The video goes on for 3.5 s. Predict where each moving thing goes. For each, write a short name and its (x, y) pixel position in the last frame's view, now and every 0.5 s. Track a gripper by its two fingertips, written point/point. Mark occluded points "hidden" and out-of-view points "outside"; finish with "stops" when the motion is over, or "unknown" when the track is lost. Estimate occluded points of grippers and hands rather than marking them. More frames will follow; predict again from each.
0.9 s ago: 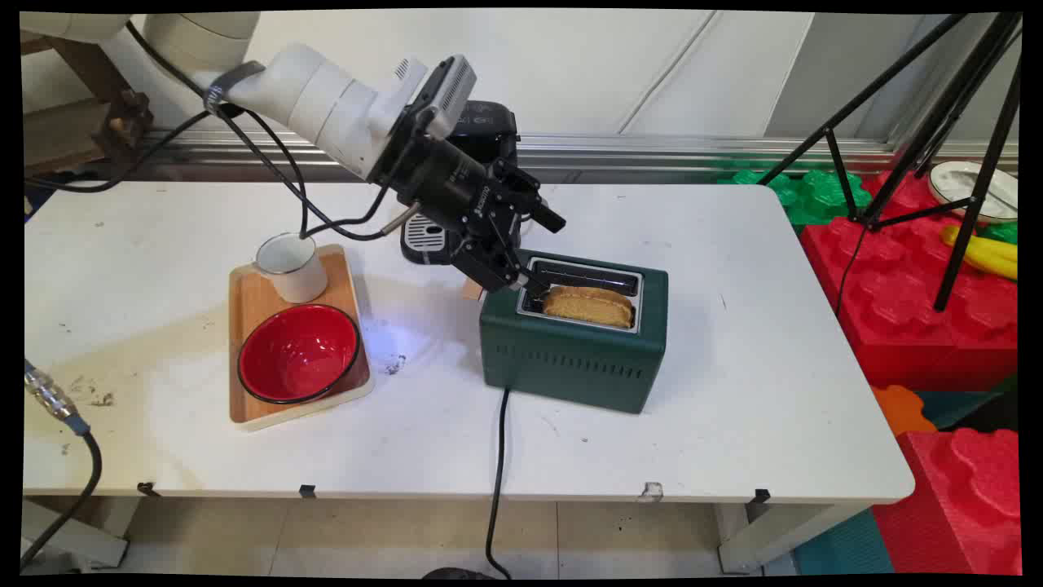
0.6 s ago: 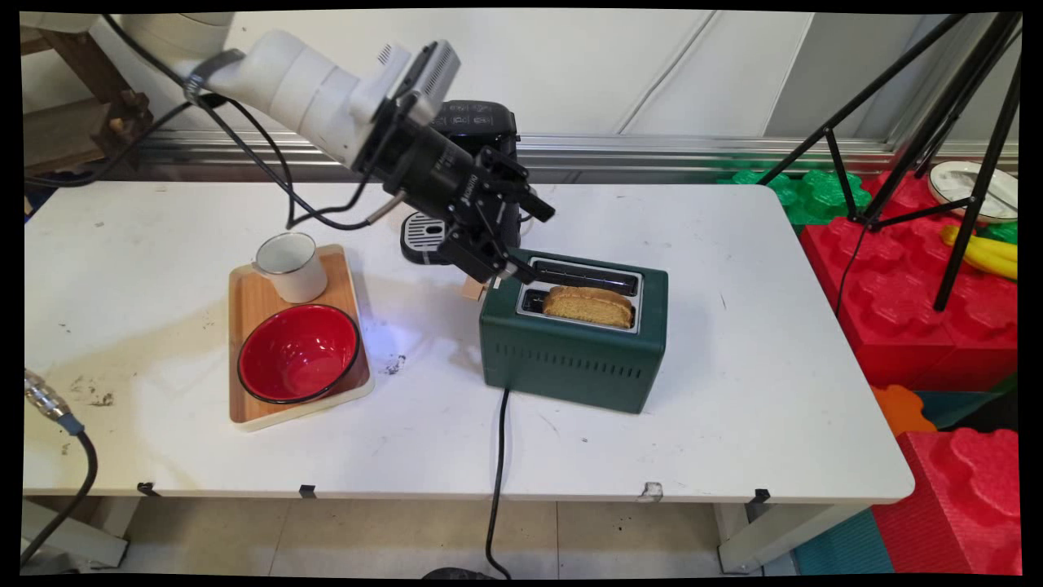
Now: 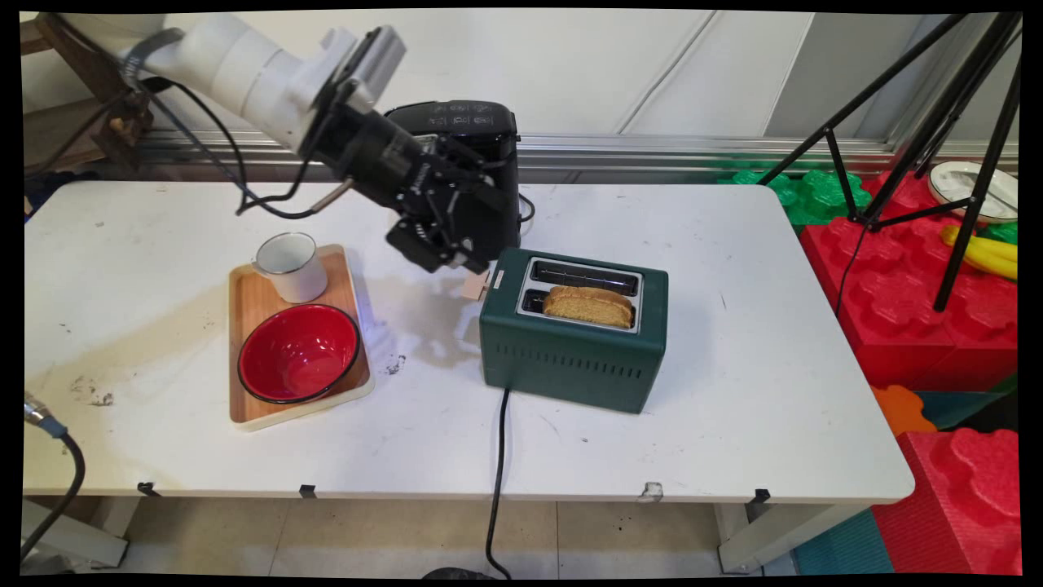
robot gripper: (481, 269)/(507, 205) (445, 279)/(472, 215) (430, 280)/(448, 228) (433, 269)/(440, 254) (446, 267)/(451, 260) (458, 272)/(463, 265) (464, 281)/(469, 274) (471, 291)/(476, 283)

